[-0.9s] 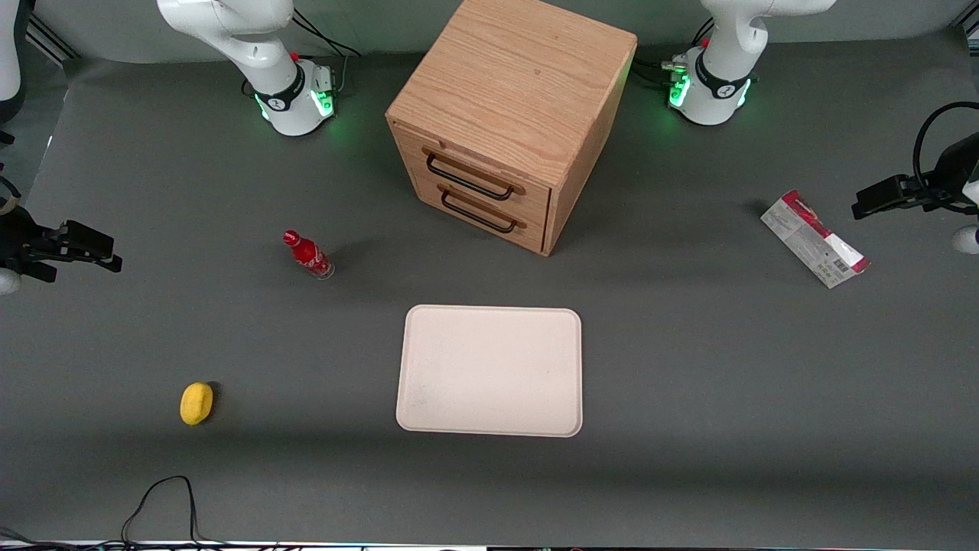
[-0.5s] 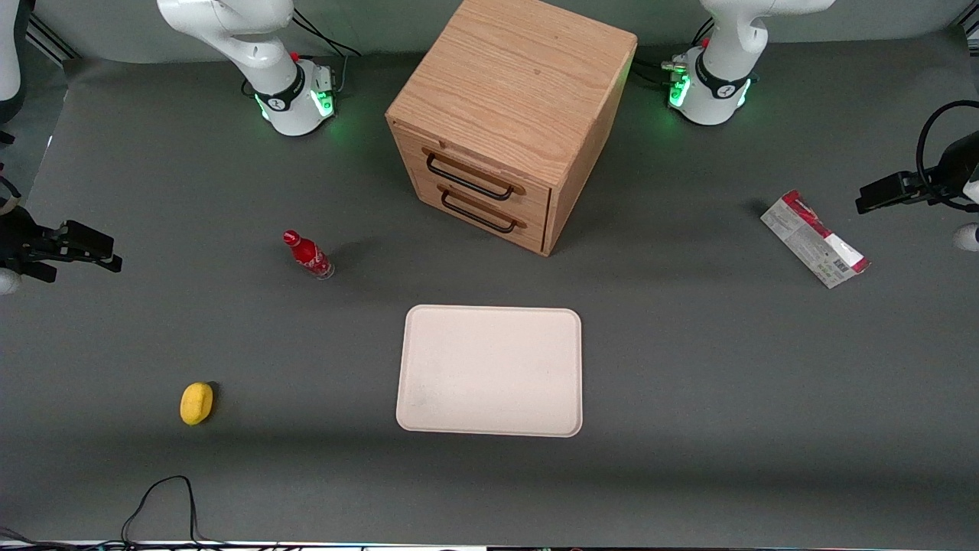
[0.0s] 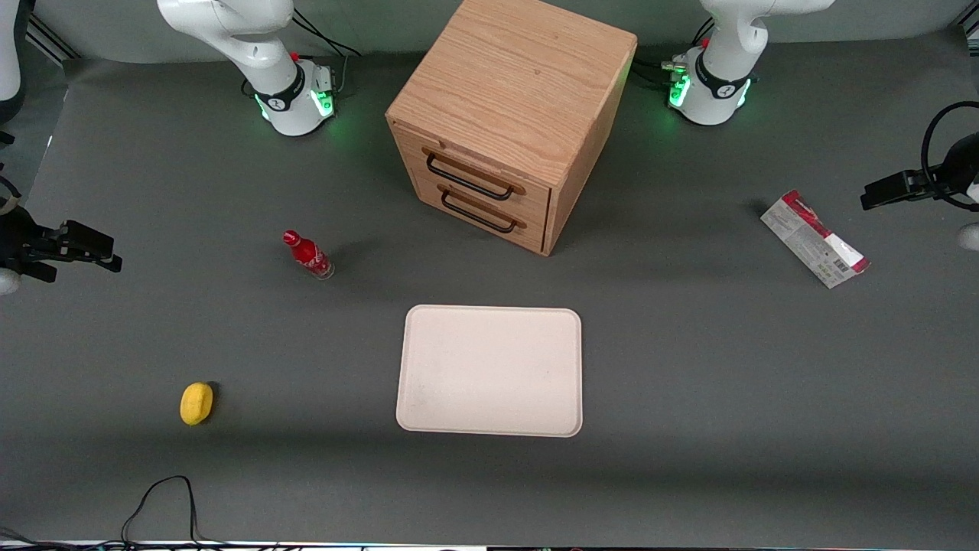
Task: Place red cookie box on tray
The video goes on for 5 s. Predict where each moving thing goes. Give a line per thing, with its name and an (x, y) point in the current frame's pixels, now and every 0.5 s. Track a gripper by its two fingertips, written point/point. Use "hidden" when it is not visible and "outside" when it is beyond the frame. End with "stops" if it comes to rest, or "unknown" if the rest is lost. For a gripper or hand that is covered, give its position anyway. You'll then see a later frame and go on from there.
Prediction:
red and white cookie box: (814, 239) (814, 239) (814, 239) (814, 239) (814, 239) (814, 239) (815, 238) (816, 238) (817, 237) (860, 207) (911, 171)
gripper: (865, 203)/(930, 193) (912, 193)/(975, 176) outside (970, 166)/outside (881, 216)/(916, 184) (825, 242)/(853, 213) (807, 247)/(833, 220) (809, 244)/(826, 226) (815, 236)/(816, 235) (834, 227)/(835, 226) (924, 169)/(926, 167)

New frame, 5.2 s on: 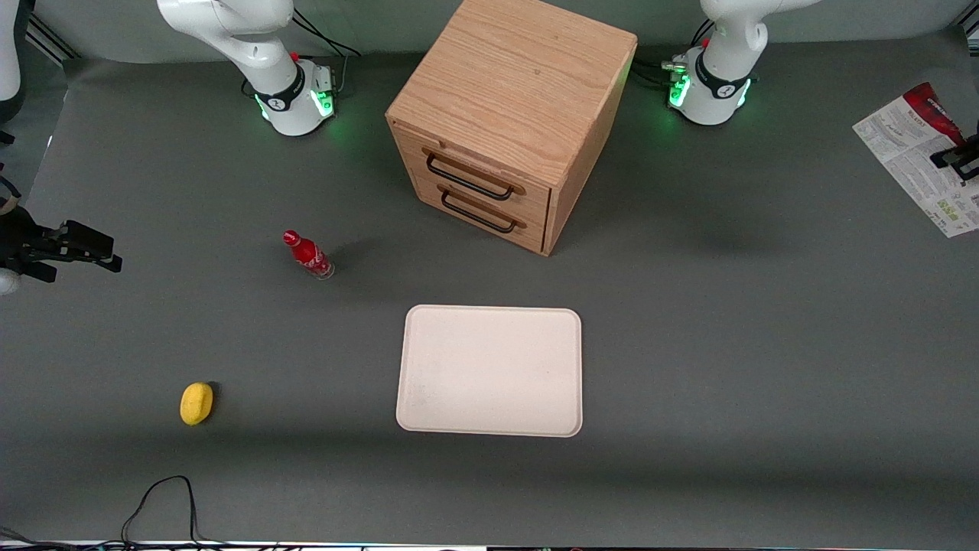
red and white cookie box: (928, 159) (765, 229) (612, 299) (565, 356) (569, 363) stops
gripper: (935, 160)/(937, 159) (813, 207)/(815, 206) (603, 300)/(605, 300) (559, 354)/(560, 354) (568, 362)/(569, 362) (564, 362)/(568, 362) (546, 363)/(581, 363) (545, 366)/(590, 365) (615, 350)/(667, 351) (760, 271)/(818, 265) (827, 206)/(885, 192)

